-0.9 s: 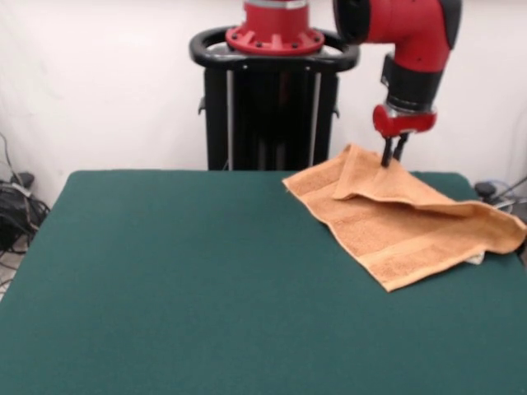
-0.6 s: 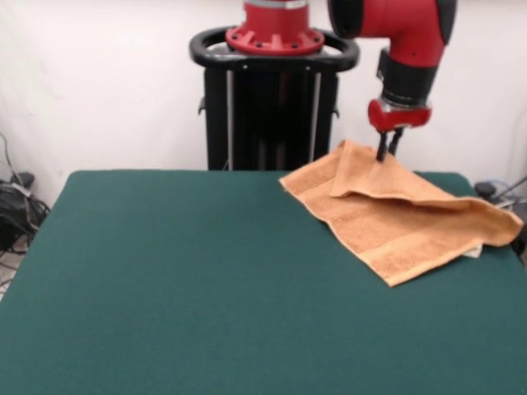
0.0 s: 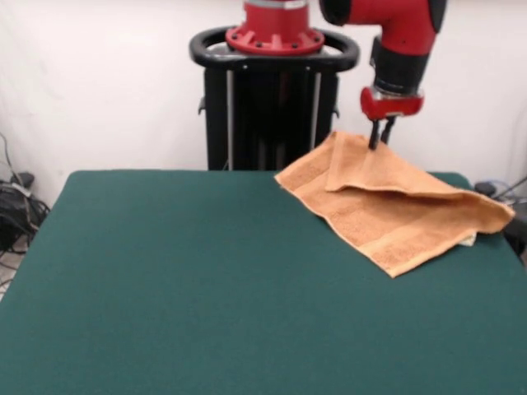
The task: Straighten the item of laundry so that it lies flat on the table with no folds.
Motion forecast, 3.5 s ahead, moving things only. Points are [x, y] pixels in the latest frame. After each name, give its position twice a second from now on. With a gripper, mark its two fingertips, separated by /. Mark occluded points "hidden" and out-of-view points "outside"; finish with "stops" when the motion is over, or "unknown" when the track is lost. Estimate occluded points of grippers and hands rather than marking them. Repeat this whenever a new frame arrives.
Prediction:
gripper: [379, 149]/[379, 149] [371, 140]/[371, 140] [372, 138]/[372, 138] [372, 138]/[372, 138] [380, 137]/[363, 138] [382, 137]/[361, 138] [373, 137]/[351, 138] [362, 140]/[342, 141]

